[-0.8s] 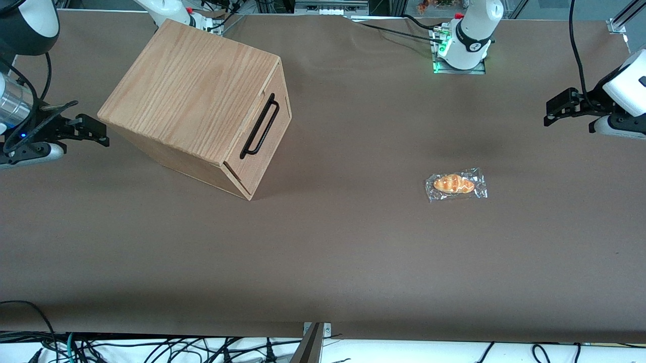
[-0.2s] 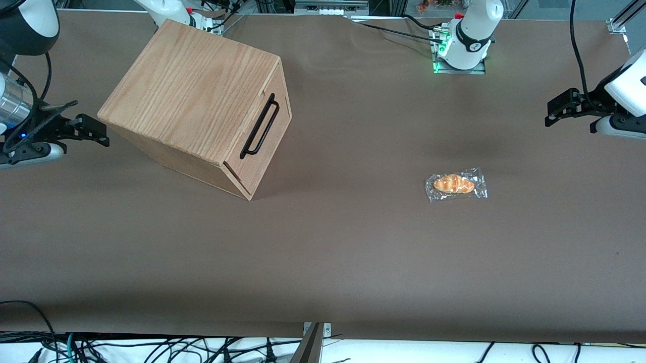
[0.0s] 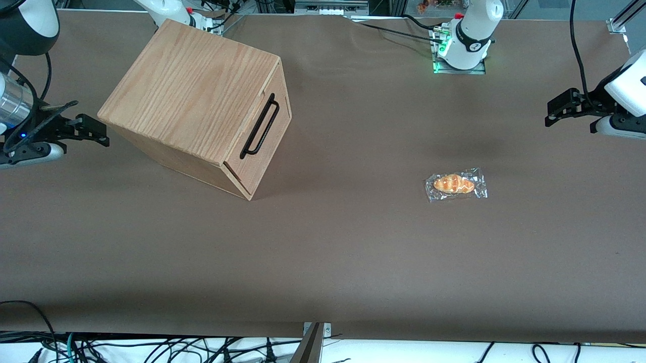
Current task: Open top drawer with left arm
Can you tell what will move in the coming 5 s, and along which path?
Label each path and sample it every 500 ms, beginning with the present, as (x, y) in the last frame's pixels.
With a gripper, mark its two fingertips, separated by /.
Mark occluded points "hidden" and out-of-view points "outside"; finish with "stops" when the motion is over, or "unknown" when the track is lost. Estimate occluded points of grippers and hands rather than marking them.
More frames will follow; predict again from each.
gripper: (548, 123)/(590, 128) (548, 123)/(590, 128) (548, 123)/(590, 128) (548, 123)/(590, 128) (548, 123)/(590, 128) (548, 123)/(590, 128) (548, 123)/(590, 128) (489, 126)/(522, 137) (393, 129)/(419, 145) (308, 127)/(337, 140) (266, 118)/(295, 129)

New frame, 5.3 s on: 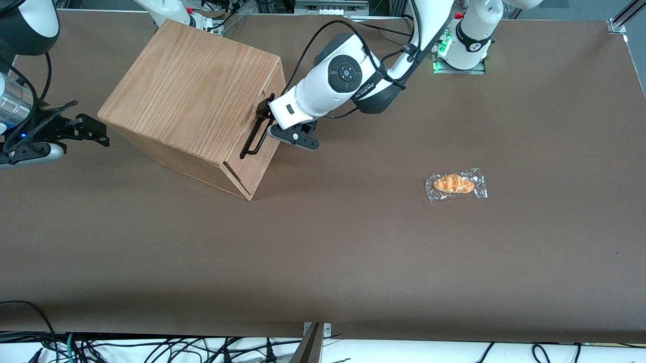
wooden top drawer with black handle: (210, 106) (211, 106) (227, 112) (250, 121) (259, 124) (266, 127) (274, 130) stops
gripper: (263, 120)/(292, 130) (265, 125)/(293, 135) (277, 141)/(305, 150) (297, 157)/(325, 167) (313, 165)/(340, 174) (320, 165)/(348, 175) (318, 159)/(347, 169) (355, 177)/(384, 182) (417, 195)/(446, 196) (462, 199)/(490, 201) (535, 158)/(567, 166)

